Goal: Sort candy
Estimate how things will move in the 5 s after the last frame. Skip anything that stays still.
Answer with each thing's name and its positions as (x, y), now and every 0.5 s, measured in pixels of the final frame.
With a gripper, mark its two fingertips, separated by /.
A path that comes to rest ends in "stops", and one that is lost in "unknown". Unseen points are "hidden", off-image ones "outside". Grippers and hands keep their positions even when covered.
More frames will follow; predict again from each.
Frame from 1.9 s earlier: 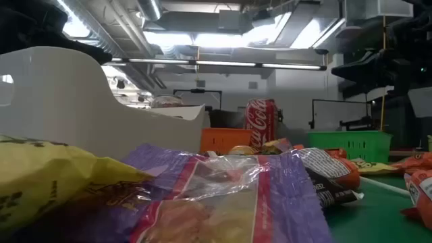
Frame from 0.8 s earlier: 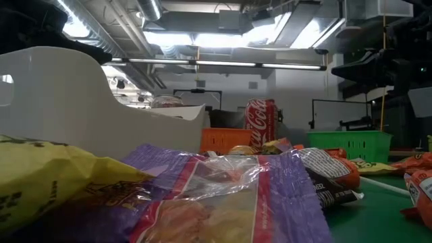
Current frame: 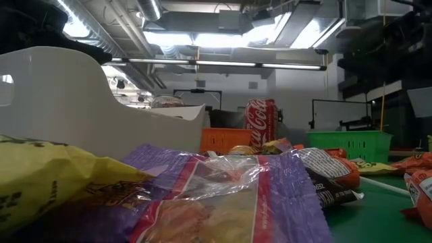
orange candy packet: (416, 163) (416, 163) (416, 163) (416, 163) (416, 163) (416, 163) (415, 162) (415, 162) (414, 161) (378, 132) (334, 95)
robot's right gripper: (339, 59)/(339, 59) outside/(353, 5) outside outside/(336, 1) (378, 7)/(379, 49) outside outside outside outside outside (346, 88)/(346, 88)

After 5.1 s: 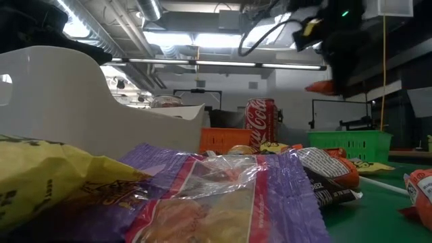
orange candy packet: (325, 88) (304, 108) (298, 140) hidden hidden hidden hidden hidden hidden hidden hidden
yellow and red candy packet: hidden hidden hidden hidden hidden hidden hidden hidden hidden (87, 62) (121, 84)
robot's left gripper: (110, 54)/(103, 50) (110, 54)/(103, 50) (106, 46)/(99, 38) (65, 79)/(58, 64) outside outside outside outside (8, 70)/(8, 70) (110, 63)/(110, 63) (132, 75)/(132, 75)
robot's right gripper: (332, 92)/(331, 91) (303, 98)/(304, 98) (303, 99)/(304, 99) (303, 99)/(304, 99) (303, 99)/(305, 99) (303, 99)/(305, 99) (303, 99)/(305, 99) (309, 100)/(310, 100) (333, 96)/(329, 98) (339, 84)/(327, 88) (346, 70)/(329, 76)

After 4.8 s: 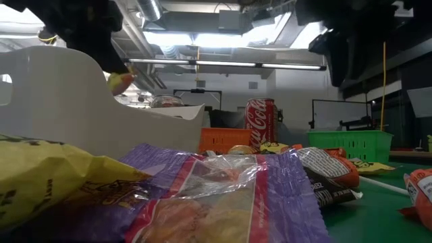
orange candy packet: (329, 155) (329, 155) (329, 155) (329, 155) (329, 155) (329, 155) (327, 153) (323, 139) (318, 113) (310, 111) (304, 110)
robot's left gripper: (130, 74)/(130, 74) (133, 77)/(133, 77) (127, 85)/(128, 82) (127, 85)/(129, 82) (127, 85)/(129, 82) (128, 85)/(129, 81) (128, 85)/(129, 81) (128, 85)/(129, 81) (128, 85)/(129, 81) (120, 82)/(119, 74) (40, 76)/(35, 60)
robot's right gripper: (352, 76)/(336, 82) (334, 66)/(319, 72) (336, 83)/(321, 86) (321, 114)/(309, 109) (326, 143)/(314, 135) (338, 159)/(327, 152) (337, 158)/(335, 157) (331, 141)/(330, 140) (327, 98)/(325, 98) (310, 90)/(309, 88) (313, 105)/(312, 105)

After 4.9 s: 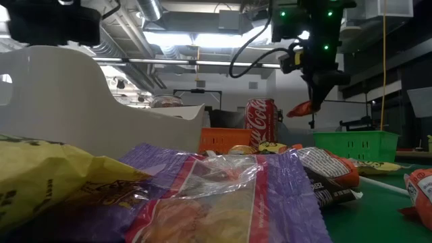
robot's left gripper: (54, 77)/(50, 62) outside outside outside outside outside outside outside outside outside outside
robot's right gripper: (313, 104)/(312, 103) (313, 107)/(313, 106) (313, 108)/(313, 108) (313, 108)/(312, 106) (313, 109)/(311, 103) (312, 109)/(309, 104) (310, 109)/(308, 104) (310, 109)/(308, 104) (316, 110)/(313, 104) (328, 107)/(324, 102) (336, 92)/(332, 93)

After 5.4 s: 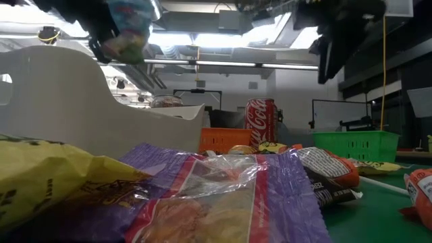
blue gummy candy bag: (129, 30) (145, 53) hidden hidden hidden hidden hidden hidden hidden hidden hidden
yellow candy packet: (371, 167) (371, 167) (371, 167) (371, 167) (369, 163) (360, 129) (295, 45) (213, 16) (160, 37) (134, 47) (130, 49)
robot's left gripper: (149, 20)/(149, 18) (154, 32)/(148, 16) (152, 37)/(146, 22) (152, 36)/(146, 20) (152, 35)/(146, 19) (152, 35)/(146, 19) (153, 24)/(147, 8) outside outside outside outside
robot's right gripper: (329, 74)/(321, 78) (372, 94)/(353, 99) (392, 135)/(371, 136) (391, 164)/(373, 160) (389, 178)/(383, 176) (390, 137)/(388, 137) (304, 41)/(303, 41) (207, 15)/(207, 15) (162, 50)/(163, 50) (139, 61)/(139, 61) (139, 61)/(140, 61)

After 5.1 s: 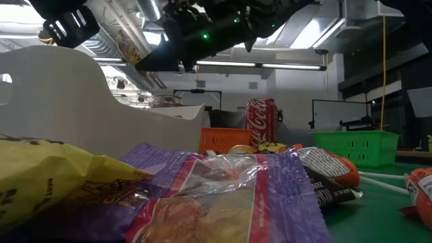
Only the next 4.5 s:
robot's left gripper: outside outside outside outside outside outside outside outside (112, 10)/(112, 10) (189, 12)/(189, 12)
robot's right gripper: (139, 61)/(140, 62) (140, 61)/(146, 64) (180, 42)/(181, 48) (230, 34)/(226, 41) (255, 36)/(249, 44) (281, 31)/(273, 37) (321, 55)/(311, 59) (349, 87)/(339, 90) (344, 89)/(332, 95) (332, 81)/(322, 89)

